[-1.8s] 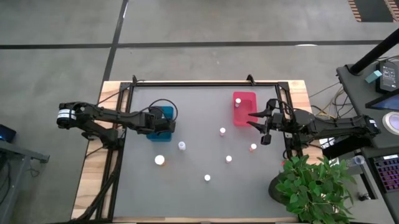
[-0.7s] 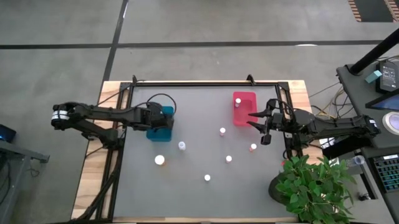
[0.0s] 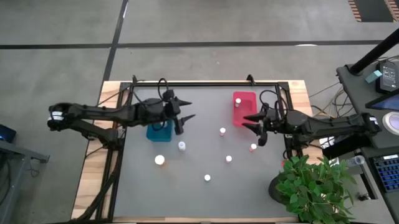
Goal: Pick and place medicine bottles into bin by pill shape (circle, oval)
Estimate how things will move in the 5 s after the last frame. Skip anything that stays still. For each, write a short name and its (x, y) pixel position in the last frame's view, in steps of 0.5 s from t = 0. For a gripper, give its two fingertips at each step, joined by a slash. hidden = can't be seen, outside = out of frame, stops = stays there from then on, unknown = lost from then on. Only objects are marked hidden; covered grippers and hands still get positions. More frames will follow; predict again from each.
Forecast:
robot's left gripper: (192, 103)/(195, 114) (193, 103)/(196, 114) (185, 102)/(188, 113) (182, 100)/(186, 111) (177, 97)/(181, 108) stops
robot's right gripper: (243, 123)/(243, 118) (229, 124)/(230, 120) (220, 129)/(222, 125) (227, 134)/(230, 131) (225, 137)/(229, 133) (222, 134)/(227, 128) (219, 135)/(224, 129) (219, 134)/(222, 130) (220, 133)/(222, 130) (224, 116)/(226, 113) (240, 99)/(243, 97)

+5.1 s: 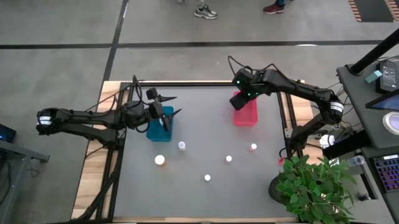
robot's left gripper: (177, 97)/(181, 108) (177, 97)/(181, 108) (177, 97)/(181, 108) (177, 97)/(181, 108) (177, 97)/(181, 108) (177, 97)/(181, 108) (177, 97)/(181, 108) (177, 97)/(181, 108) (177, 96)/(182, 106) (183, 103)/(188, 113) (191, 109)/(194, 119)
robot's right gripper: (242, 98)/(244, 96) (248, 99)/(250, 97) (246, 100)/(249, 98) (246, 103)/(248, 102) (244, 102)/(247, 100) (244, 102)/(247, 101) (241, 99)/(246, 96) (234, 99)/(239, 96) (226, 118)/(229, 111) (229, 124)/(231, 116) (230, 126)/(231, 118)

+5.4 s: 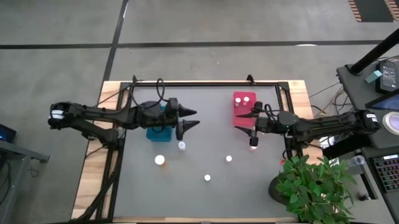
robot's left gripper: (197, 112)/(199, 121) (203, 140)/(206, 141) (185, 176)/(191, 180) (158, 162)/(167, 165) (154, 155)/(165, 159) (154, 156)/(166, 160) (154, 157)/(166, 161) (154, 157)/(166, 162) (155, 158)/(165, 163) (156, 158)/(163, 162) (162, 163)/(169, 167)

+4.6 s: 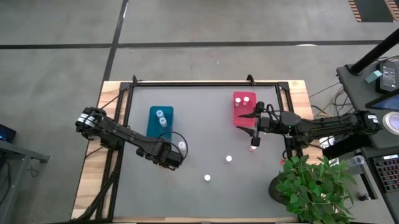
robot's left gripper: (156, 159)/(163, 162) (166, 162)/(172, 166) (161, 134)/(167, 140) (155, 123)/(162, 128) (153, 123)/(160, 127) (154, 125)/(160, 130) (153, 126)/(159, 130) (152, 124)/(160, 130) (160, 118)/(167, 125) (195, 110)/(197, 122) (199, 105)/(201, 117)
robot's right gripper: (237, 125)/(238, 117) (237, 125)/(238, 117) (237, 126)/(238, 117) (237, 125)/(238, 117) (237, 126)/(238, 117) (237, 125)/(238, 117) (237, 125)/(238, 117) (237, 126)/(238, 117) (237, 123)/(238, 115) (236, 125)/(237, 118) (226, 127)/(227, 120)

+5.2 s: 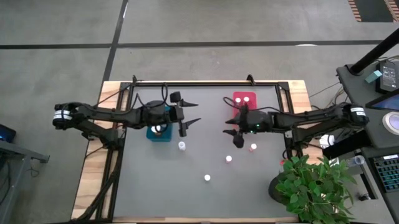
robot's right gripper: (223, 130)/(225, 123) (230, 150)/(231, 142) (231, 162)/(231, 154) (228, 163)/(228, 156) (228, 164)/(227, 157) (227, 162)/(227, 158) (224, 155)/(225, 151) (224, 126)/(225, 122) (234, 111)/(236, 107) (242, 109)/(244, 107) (244, 108)/(247, 106)

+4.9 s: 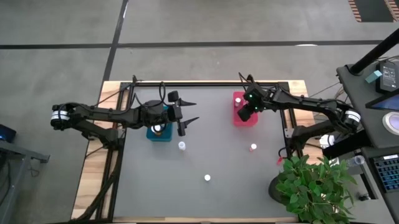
robot's right gripper: (243, 108)/(245, 106) (246, 107)/(249, 105) (246, 108)/(250, 106) (246, 105)/(251, 103) (241, 104)/(246, 101) (233, 121)/(237, 117) (241, 135)/(247, 131) (250, 142)/(256, 139) (251, 147)/(257, 144) (251, 150)/(256, 146) (251, 149)/(254, 147)

